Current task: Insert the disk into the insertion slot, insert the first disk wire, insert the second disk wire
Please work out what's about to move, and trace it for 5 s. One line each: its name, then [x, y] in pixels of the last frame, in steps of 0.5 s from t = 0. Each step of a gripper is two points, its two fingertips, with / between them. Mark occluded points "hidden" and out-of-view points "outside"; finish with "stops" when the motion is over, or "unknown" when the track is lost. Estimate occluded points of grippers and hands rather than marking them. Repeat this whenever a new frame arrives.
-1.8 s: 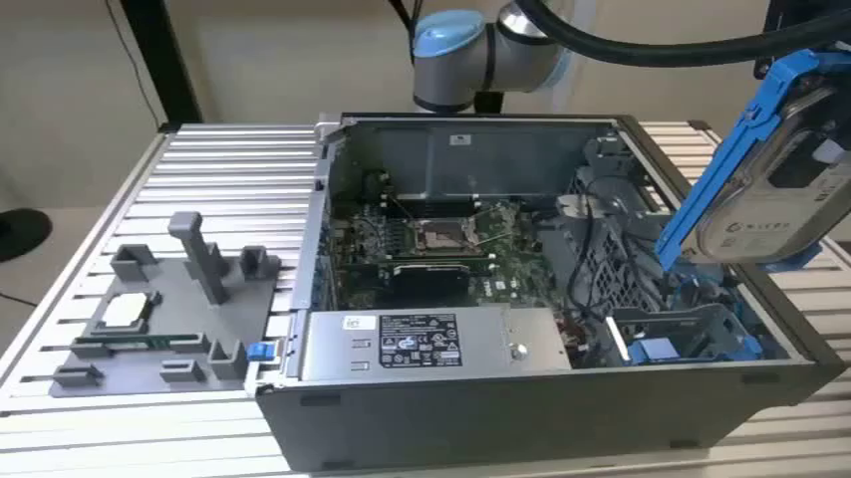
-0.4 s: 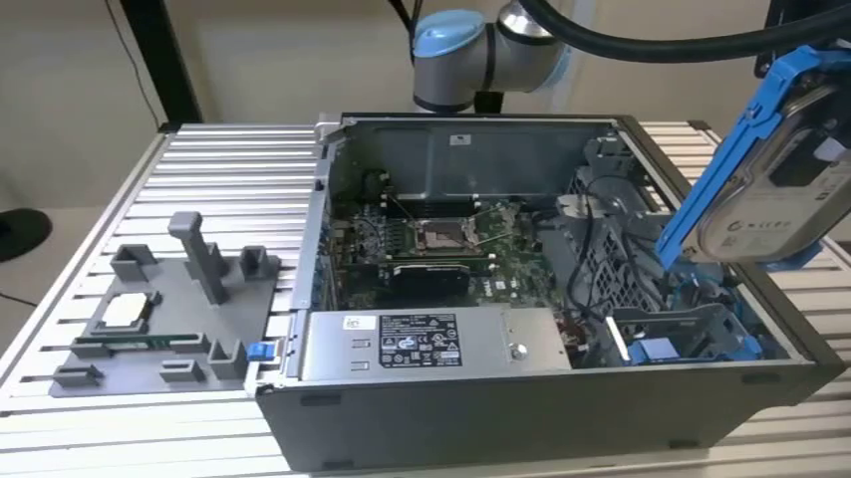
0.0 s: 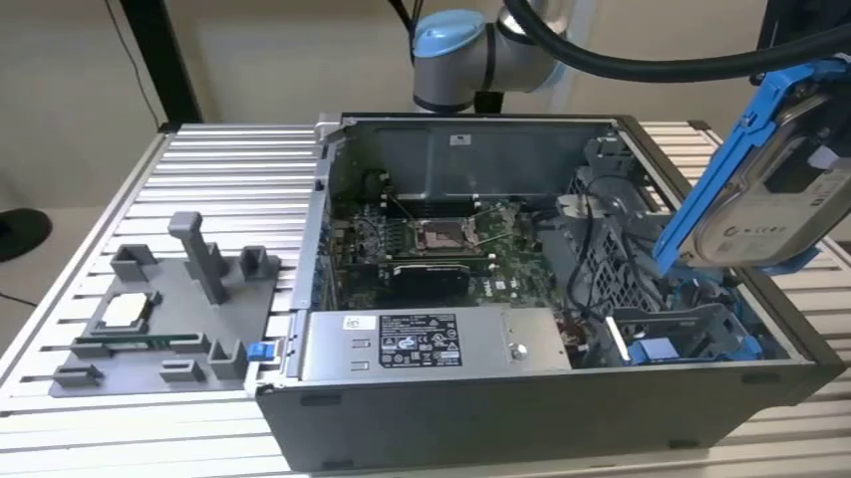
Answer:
hard disk in blue caddy: [791, 177] [786, 184] [782, 190] [778, 195] [776, 197] [775, 198] [773, 200] [770, 204] [763, 213] [756, 222] [749, 231]
gripper: [768, 177]/[768, 177] [762, 185]/[762, 185] [757, 192]/[757, 192] [754, 196]/[754, 196] [753, 197]/[753, 197] [753, 197]/[753, 197] [753, 198]/[753, 198] [749, 203]/[749, 203] [742, 213]/[742, 213] [735, 223]/[735, 223] [729, 231]/[729, 231]

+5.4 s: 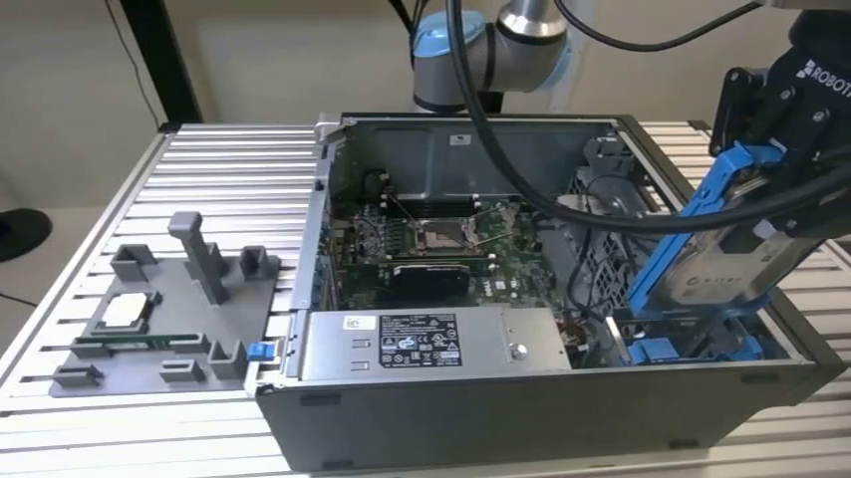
hard disk in blue caddy: [743, 238] [738, 245] [733, 252] [728, 259] [723, 265] [718, 271] [713, 278] [705, 287] [700, 294] stops
gripper: [725, 236]/[725, 236] [721, 244]/[721, 244] [717, 251]/[717, 251] [714, 257]/[714, 257] [709, 263]/[709, 263] [704, 271]/[704, 271] [698, 278]/[698, 278] [693, 285]/[693, 285] [688, 292]/[688, 292] stops

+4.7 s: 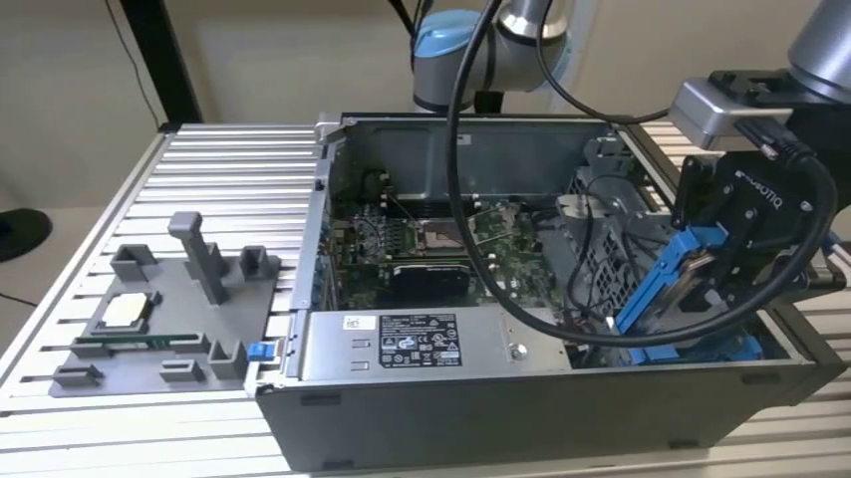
gripper: [686, 294]/[686, 294] [685, 294]/[685, 294] [685, 295]/[685, 295] [685, 295]/[685, 295] [685, 295]/[685, 295] [685, 295]/[685, 295] [667, 248]/[724, 329] [667, 248]/[724, 328] [684, 294]/[684, 294] [686, 292]/[686, 292] [690, 284]/[690, 284]

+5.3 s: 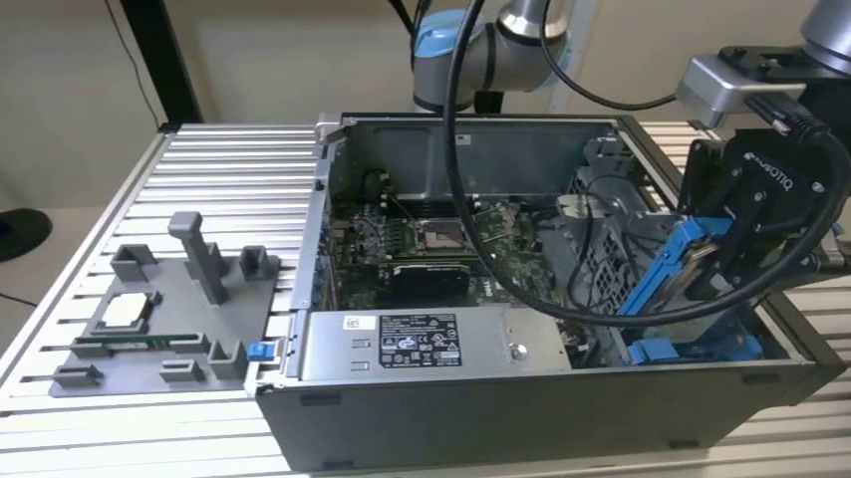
hard disk in blue caddy: [703, 289] [703, 283] [702, 279] [707, 274] [720, 257] [733, 239] [737, 228] [738, 225] [737, 228] [729, 236] [722, 246]
gripper: [691, 281]/[691, 281] [693, 274]/[693, 274] [692, 270]/[692, 270] [694, 267]/[694, 267] [707, 251]/[707, 251] [724, 226]/[724, 226] [730, 213]/[730, 213] [718, 215]/[718, 215] [723, 217]/[723, 217] [715, 225]/[715, 225] [710, 235]/[710, 235]

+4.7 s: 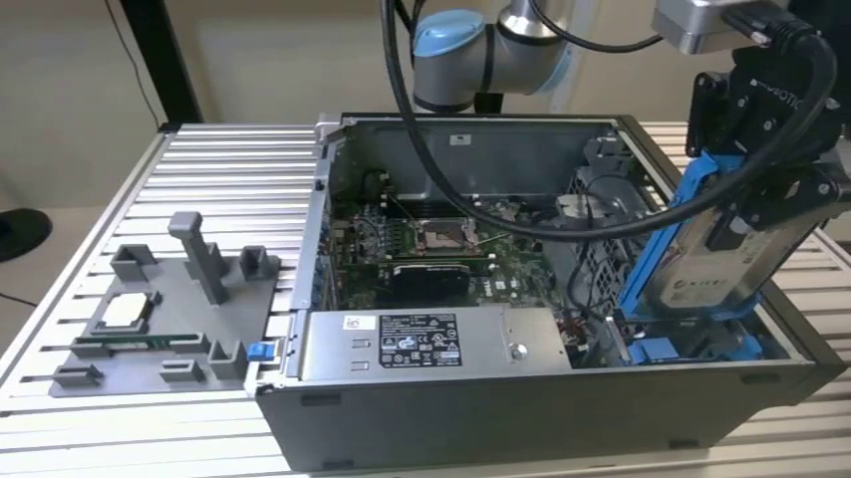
hard disk in blue caddy: [726, 240] [720, 250] [715, 259] [710, 267] [706, 274] [701, 282] [696, 289] [693, 294] [689, 299] [686, 304] [683, 308]
gripper: [713, 229]/[713, 229] [708, 239]/[708, 239] [703, 247]/[703, 247] [699, 256]/[699, 256] [694, 264]/[694, 264] [689, 272]/[689, 272] [684, 280]/[684, 280] [680, 287]/[680, 287] [676, 294]/[676, 294] stops

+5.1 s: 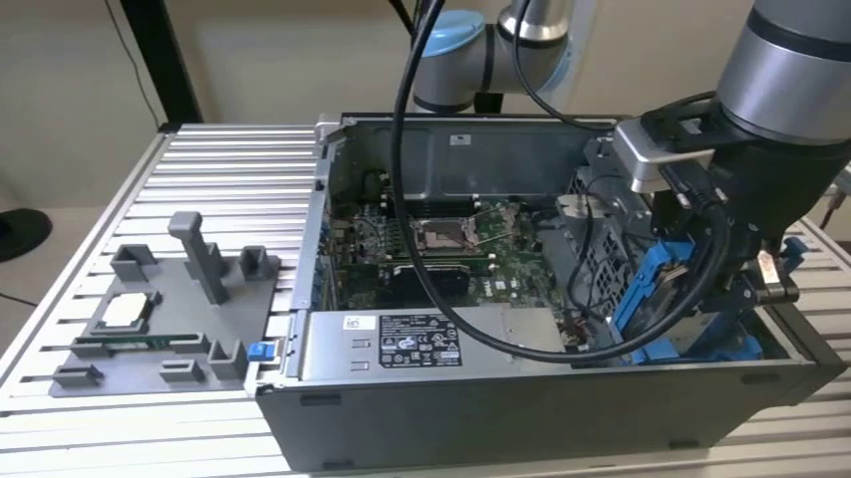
hard disk in blue caddy: [682, 309] [672, 331] [662, 352] [656, 365] stops
gripper: [674, 297]/[674, 297] [657, 250]/[708, 331] [661, 243]/[714, 324] [667, 232]/[723, 313] [671, 225]/[729, 307] [672, 225]/[729, 306] [672, 225]/[730, 306] [676, 225]/[734, 306] stops

